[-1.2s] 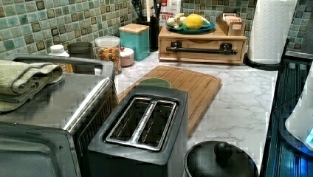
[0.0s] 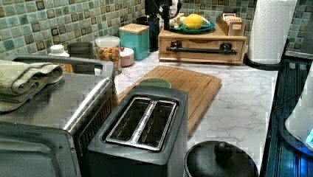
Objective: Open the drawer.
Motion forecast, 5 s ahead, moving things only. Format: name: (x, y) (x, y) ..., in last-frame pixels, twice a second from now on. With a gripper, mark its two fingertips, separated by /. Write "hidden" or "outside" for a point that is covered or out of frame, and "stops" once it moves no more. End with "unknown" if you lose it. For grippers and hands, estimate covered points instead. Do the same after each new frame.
wooden drawer with black handle: (202, 44) (202, 44) (202, 44) (202, 44) (202, 44) (202, 44) (202, 44) (202, 44) (202, 46) (202, 48) (202, 51)
black robot gripper: (166, 29)/(155, 32) (171, 41)/(168, 35) (178, 47)/(182, 35) (185, 48)/(189, 35) (189, 52)/(193, 38) (192, 57)/(196, 43) (192, 65)/(195, 51) (192, 70)/(196, 56) (192, 72)/(196, 59) (190, 74)/(196, 62) (189, 78)/(195, 67)

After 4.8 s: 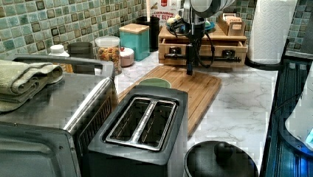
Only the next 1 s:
wooden drawer with black handle: (202, 49) (202, 55) (203, 59)
black robot gripper: (189, 75)/(196, 64) (189, 83)/(195, 72) (186, 87)/(195, 77)

